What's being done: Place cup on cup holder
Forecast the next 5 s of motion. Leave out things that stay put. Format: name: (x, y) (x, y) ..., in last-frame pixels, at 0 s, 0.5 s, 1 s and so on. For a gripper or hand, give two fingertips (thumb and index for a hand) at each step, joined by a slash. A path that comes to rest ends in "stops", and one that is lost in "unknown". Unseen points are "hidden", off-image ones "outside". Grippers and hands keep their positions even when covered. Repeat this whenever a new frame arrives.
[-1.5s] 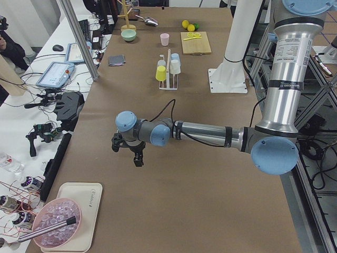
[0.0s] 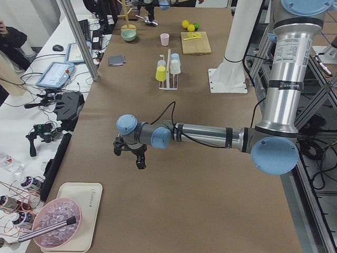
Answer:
left gripper: (141, 169)/(143, 162) (126, 156)/(128, 149) (112, 142)/(114, 136) (110, 135)/(112, 128) (121, 134)/(122, 125) (131, 133)/(133, 123) (140, 132)/(141, 121) (149, 131)/(150, 120) (156, 132)/(158, 120) (162, 135)/(163, 124) (168, 139)/(169, 127)
right gripper: (151, 23)/(152, 20) (152, 29)/(152, 26) (153, 35)/(153, 31) (154, 39)/(154, 34) (155, 39)/(155, 34) (156, 39)/(157, 34) (158, 40)/(158, 35) (160, 41)/(160, 36) (161, 42)/(162, 37) (163, 43)/(163, 37) (164, 44)/(164, 38)
human hand: (4, 27)/(2, 23) (3, 29)/(1, 25) (2, 30)/(1, 27) outside outside outside outside outside (2, 32)/(1, 30) stops

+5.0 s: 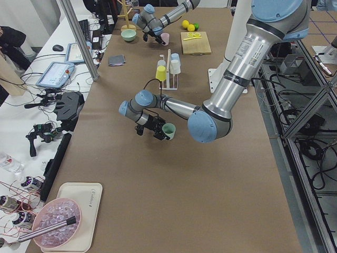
green cup: (168, 131) (159, 126) (149, 120) (138, 114) (122, 106) (113, 88) (110, 69) (128, 60) (146, 50) (162, 43) (167, 50)
pink cup: (165, 39) (162, 37) (159, 36) (156, 33) (153, 30) (152, 24) (151, 18) (152, 21) (152, 24) (153, 26) (156, 32)
left gripper: (168, 139)/(169, 127) (158, 133)/(159, 122) (148, 128)/(149, 118) (136, 122)/(137, 112) (119, 112)/(120, 104) (112, 94)/(111, 84) (111, 77)/(109, 64) (128, 67)/(127, 56) (144, 58)/(146, 48) (160, 50)/(163, 41) (164, 57)/(167, 48)
right gripper: (164, 44)/(164, 38) (161, 41)/(162, 36) (159, 39)/(159, 33) (156, 36)/(156, 31) (154, 30)/(153, 26) (150, 25)/(151, 20) (147, 20)/(149, 16) (147, 22)/(150, 18) (147, 23)/(151, 20) (148, 26)/(152, 22) (150, 32)/(154, 28)

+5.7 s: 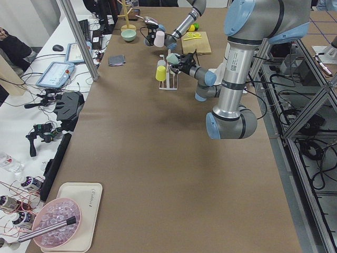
green cup: (173, 60) (175, 65) (176, 71) (176, 74) stops
pink cup: (160, 38) (160, 41) (160, 44) (159, 47) (159, 50) (161, 57) stops
left gripper: (171, 67)/(173, 57) (170, 68)/(173, 59) (170, 70)/(172, 61) (168, 70)/(170, 62) (164, 68)/(167, 61) (130, 70)/(134, 62) (118, 96)/(121, 88) (116, 131)/(119, 124) (117, 164)/(119, 157) (126, 190)/(129, 183) (136, 216)/(139, 208)
right gripper: (154, 40)/(157, 35) (154, 43)/(157, 38) (153, 45)/(157, 41) (153, 47)/(157, 42) (152, 47)/(156, 43) (144, 43)/(146, 38) (141, 39)/(142, 34) (140, 35)/(141, 31) (142, 33)/(143, 30) (154, 34)/(154, 30) (166, 35)/(165, 31)
human hand: (4, 34)/(1, 31) (4, 34)/(1, 31) (4, 35)/(1, 32) (4, 35)/(1, 32) (3, 35)/(1, 32) (3, 33)/(1, 30) (4, 31)/(1, 27) (5, 28)/(2, 24) (6, 25)/(2, 22) (7, 24)/(2, 21) (8, 24)/(2, 21)

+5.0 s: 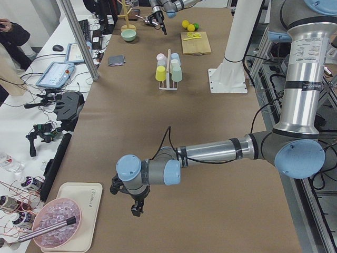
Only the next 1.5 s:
left gripper: (136, 216)/(138, 208) (143, 215)/(145, 208) (146, 214)/(148, 206) (140, 210)/(143, 204)
right gripper: (166, 35)/(165, 31) (165, 27)/(165, 24) (165, 20)/(165, 17) (164, 14)/(164, 11)

